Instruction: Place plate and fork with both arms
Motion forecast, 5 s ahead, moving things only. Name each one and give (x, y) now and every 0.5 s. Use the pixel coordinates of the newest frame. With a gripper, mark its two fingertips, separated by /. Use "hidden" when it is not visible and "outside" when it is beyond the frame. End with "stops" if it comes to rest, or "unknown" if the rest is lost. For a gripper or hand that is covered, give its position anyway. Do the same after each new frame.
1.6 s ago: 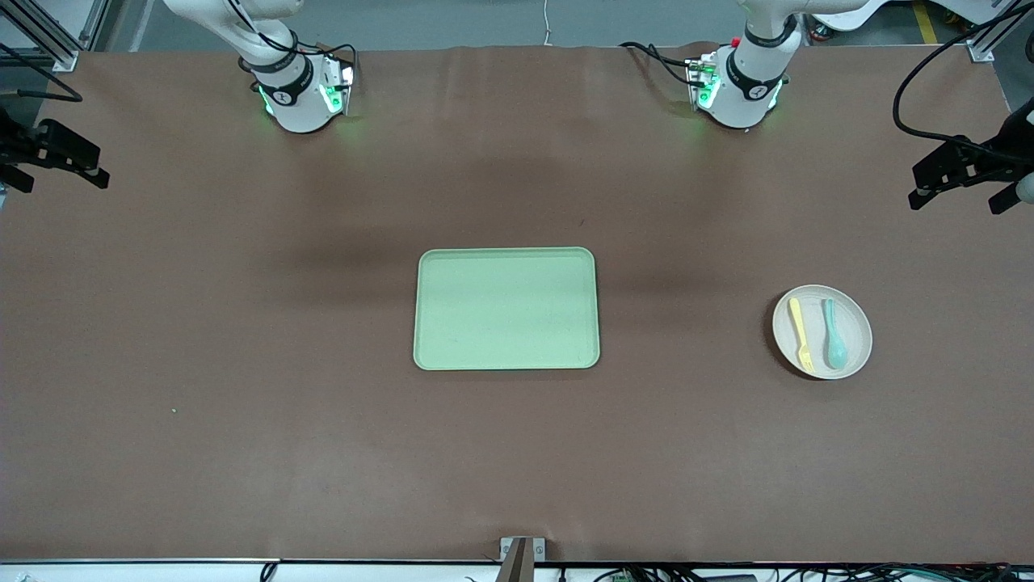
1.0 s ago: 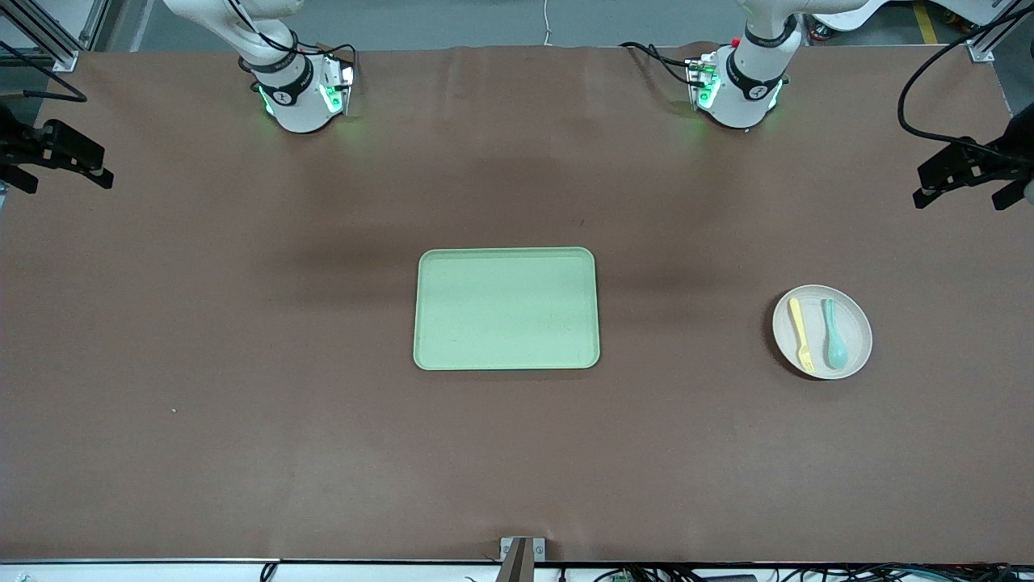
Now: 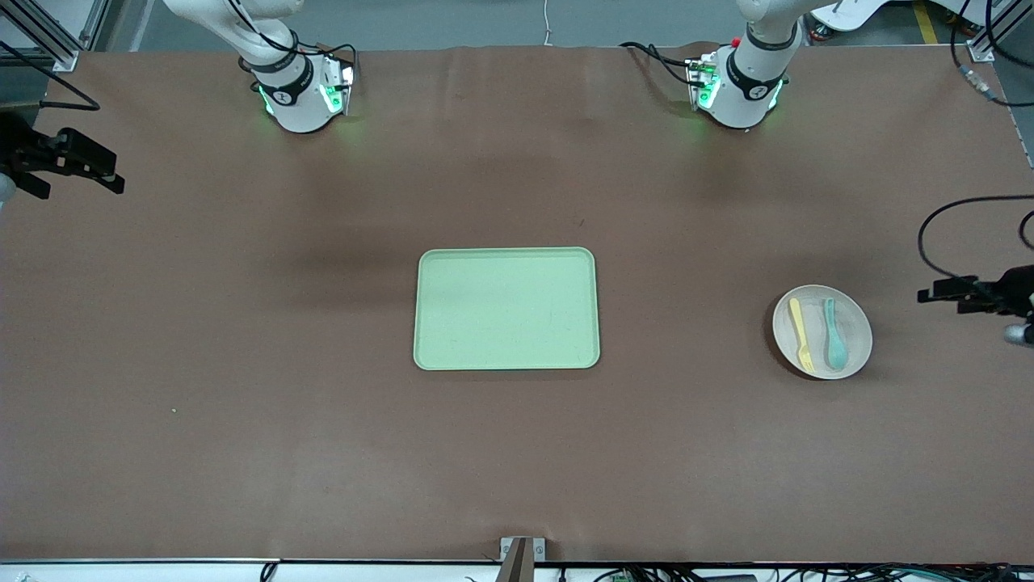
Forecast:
round beige plate: (822, 331) (822, 331) (822, 331) (819, 334) (801, 346) (717, 357) (614, 348) (546, 333) (538, 320) stops
yellow fork: (800, 333) (800, 333) (800, 333) (797, 336) (781, 350) (699, 360) (600, 351) (534, 339) (527, 326) stops
teal spoon: (834, 335) (834, 335) (834, 335) (831, 337) (814, 351) (731, 358) (631, 348) (563, 332) (554, 320) stops
robot's left gripper: (922, 298)/(959, 308) (865, 334)/(891, 342) (861, 340)/(873, 344) (865, 342)/(867, 343) (850, 361)/(852, 362) (766, 365)/(768, 365) (651, 352)/(653, 352) (586, 328)/(588, 329) (582, 318)/(584, 318) (578, 314)/(588, 315) (580, 326)/(605, 328)
robot's right gripper: (54, 193)/(122, 188) (56, 194)/(123, 189) (59, 195)/(127, 190) (60, 196)/(128, 191) (96, 209)/(161, 202) (188, 242)/(246, 232) (296, 263)/(348, 256) (385, 287)/(432, 284) (439, 295)/(482, 287) (465, 300)/(508, 290) (490, 313)/(524, 304)

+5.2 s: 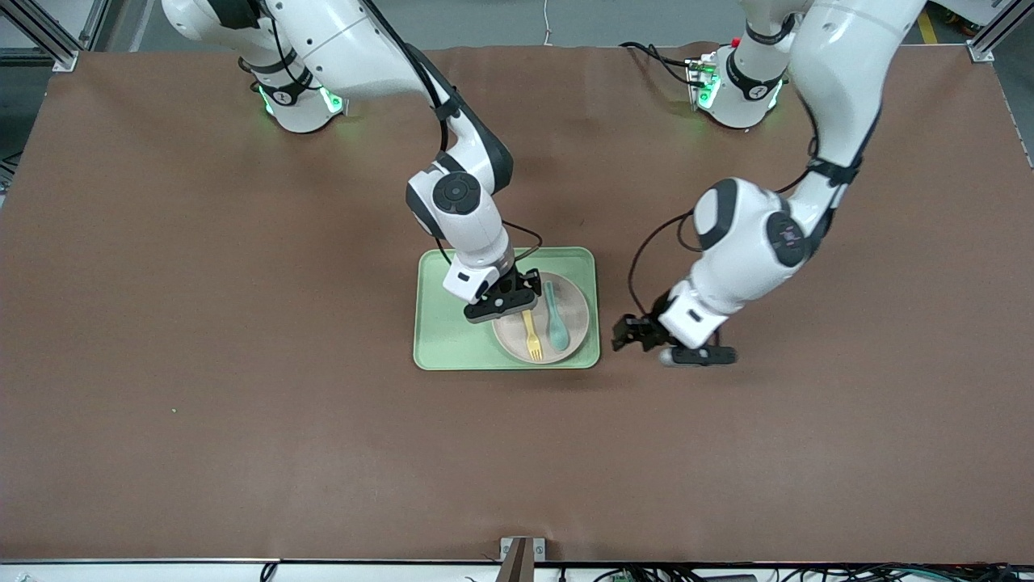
yellow fork: (530, 323) (530, 323) (530, 323) (526, 325) (517, 320) (495, 318) (469, 317) (449, 317) stops
robot's left gripper: (613, 346)/(641, 346) (704, 359)/(738, 357) (816, 303)/(870, 298) (873, 225)/(936, 223) (899, 240)/(970, 240) (905, 240)/(979, 245) (901, 238)/(974, 242) (902, 237)/(975, 241) (906, 234)/(979, 238) stops
robot's right gripper: (499, 314)/(530, 306) (507, 317)/(534, 310) (510, 314)/(533, 307) (518, 313)/(526, 311) (513, 303)/(522, 302) (472, 287)/(481, 287) (452, 298)/(454, 298) (420, 288)/(450, 292) (302, 246)/(352, 251) (172, 213)/(226, 212) (85, 190)/(143, 189)

